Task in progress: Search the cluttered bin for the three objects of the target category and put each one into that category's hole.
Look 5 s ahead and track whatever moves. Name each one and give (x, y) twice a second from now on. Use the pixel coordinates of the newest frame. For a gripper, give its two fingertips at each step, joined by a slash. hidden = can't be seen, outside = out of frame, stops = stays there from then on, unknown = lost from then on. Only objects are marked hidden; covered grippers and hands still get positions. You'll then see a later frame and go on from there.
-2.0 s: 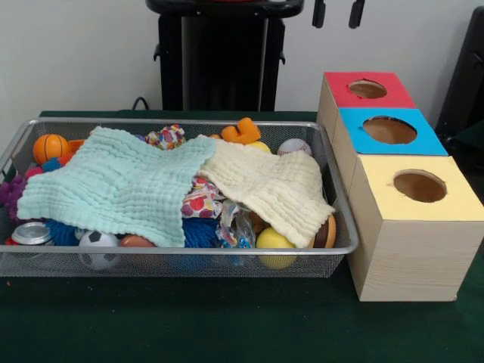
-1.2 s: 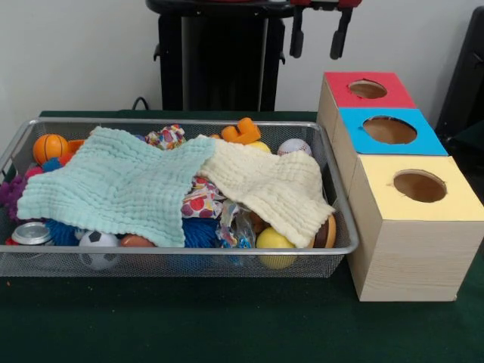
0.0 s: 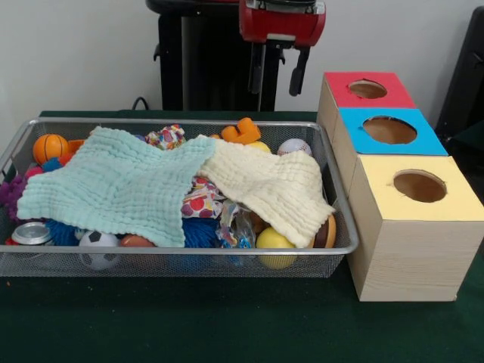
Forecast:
gripper: (285, 95)/(255, 94) (283, 117)/(252, 115) (277, 143)/(243, 140) (264, 176)/(230, 173) (250, 196)/(215, 193) (259, 207)/(225, 205) (263, 222)/(229, 219) (242, 231)/(208, 227) (256, 230)/(225, 227) (282, 231)/(255, 229) (267, 233)/(240, 230)

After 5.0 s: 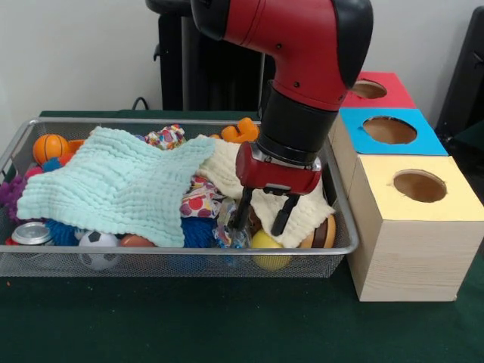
crushed clear plastic bottle: (231, 225) (236, 226) (235, 226) (235, 229) (234, 230) (233, 231) (244, 236) (272, 240) (290, 236) (300, 222) (308, 208)
crumpled polka-dot paper: (200, 197) (201, 197) (201, 197) (200, 197) (199, 197) (197, 199) (198, 202) (205, 205) (211, 206) (215, 205) (218, 205)
yellow ball: (271, 250) (275, 249) (275, 249) (275, 247) (274, 247) (276, 250) (284, 246) (302, 235) (315, 229) (317, 223) (313, 226)
cream cloth: (269, 187) (270, 186) (270, 186) (270, 187) (270, 187) (270, 187) (271, 185) (272, 181) (272, 178) (271, 174) (270, 171)
gripper: (268, 233)/(241, 230) (253, 232)/(226, 229) (244, 230)/(217, 226) (249, 236)/(223, 232) (244, 237)/(219, 232) (244, 247)/(215, 243) (253, 263)/(224, 261) (291, 266)/(263, 266) (303, 261)/(278, 262) (303, 248)/(282, 247) (302, 225)/(290, 223)

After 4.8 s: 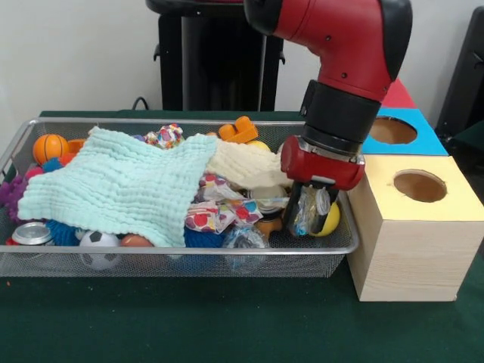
crushed clear plastic bottle: (310, 210) (306, 205) (302, 201) (298, 179) (300, 136) (321, 153) (337, 167) (344, 173) (355, 169) (360, 128) (371, 79)
crumpled polka-dot paper: (218, 206) (217, 205) (216, 204) (220, 201) (229, 178) (240, 174) (247, 171) (247, 169) (250, 169) (270, 163) (298, 141)
yellow ball: (320, 217) (303, 240) (299, 240) (299, 239) (299, 239) (299, 239) (299, 239) (299, 239) (299, 239) (297, 239) (295, 239)
crushed black and silver can: (267, 200) (265, 200) (261, 198) (259, 194) (266, 200) stops
wooden three-hole sorting box: (397, 187) (397, 187) (397, 187) (397, 187) (397, 187) (397, 187) (399, 186) (408, 184) (420, 180) (415, 182) (406, 186)
gripper: (305, 228)/(292, 225) (296, 223)/(285, 221) (292, 217)/(282, 215) (290, 187)/(279, 185) (294, 150)/(283, 147) (332, 142)/(320, 140) (335, 189)/(323, 190) (354, 190)/(344, 193) (362, 191)/(351, 193) (347, 142)/(337, 141) (366, 91)/(355, 89)

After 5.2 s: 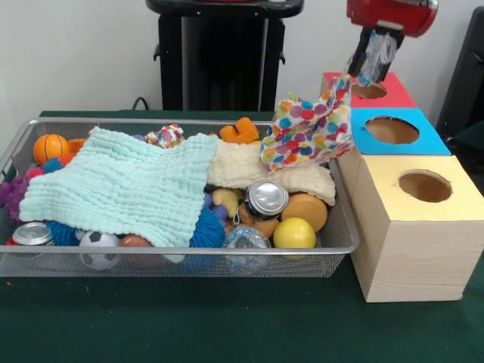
crushed clear plastic bottle: (377, 58) (356, 15) hidden hidden (270, 29) (267, 70) (256, 102) (248, 120) (242, 135) (238, 142) (240, 160)
crumpled polka-dot paper: (311, 128) (330, 92) (250, 54) (237, 59) (242, 107) (231, 134) (222, 143) (217, 150) (213, 154) (209, 154) (194, 197)
gripper: (366, 89)/(356, 87) (353, 41)/(340, 38) outside outside (267, 42)/(253, 39) (266, 87)/(253, 85) (257, 113)/(245, 111) (246, 135)/(234, 134) (242, 148)/(230, 147) (238, 157)/(226, 156) (248, 158)/(219, 155)

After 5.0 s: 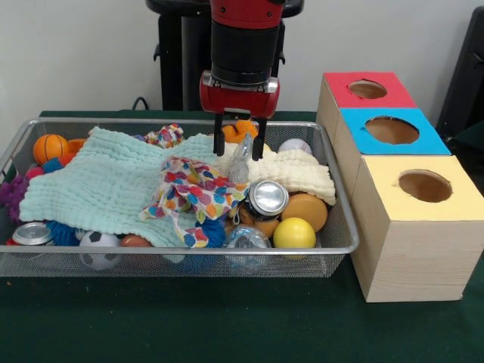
crushed clear plastic bottle: (240, 160) (247, 164) (255, 171) (260, 177) (270, 168) (293, 144) (323, 118) (362, 97) (384, 86) (387, 88) (381, 96)
yellow ball: (294, 238) (294, 238) (299, 241) (312, 248) stops
crushed black and silver can: (266, 200) (266, 200) (269, 207) (278, 227) stops
gripper: (249, 158)/(221, 155) (260, 159)/(232, 156) (270, 165)/(252, 164) (256, 165)/(254, 165) (260, 159)/(257, 159) (285, 129)/(282, 129) (317, 101)/(314, 101) (352, 84)/(349, 84) (370, 75)/(367, 75) (376, 76)/(373, 75) (368, 87)/(365, 87)

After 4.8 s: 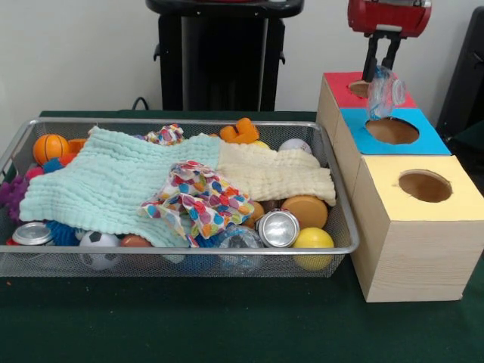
crushed clear plastic bottle: (384, 93) (377, 101) (386, 103) (392, 111) (393, 122) (392, 128) hidden hidden hidden hidden hidden
gripper: (374, 79)/(371, 79) (365, 90)/(362, 90) (373, 90)/(370, 89) (381, 96)/(378, 95) (382, 110)/(379, 110) (391, 120)/(365, 116) (394, 119)/(368, 115) (399, 112)/(371, 108) (371, 114)/(342, 109) (344, 110)/(314, 103) (310, 112)/(280, 105)

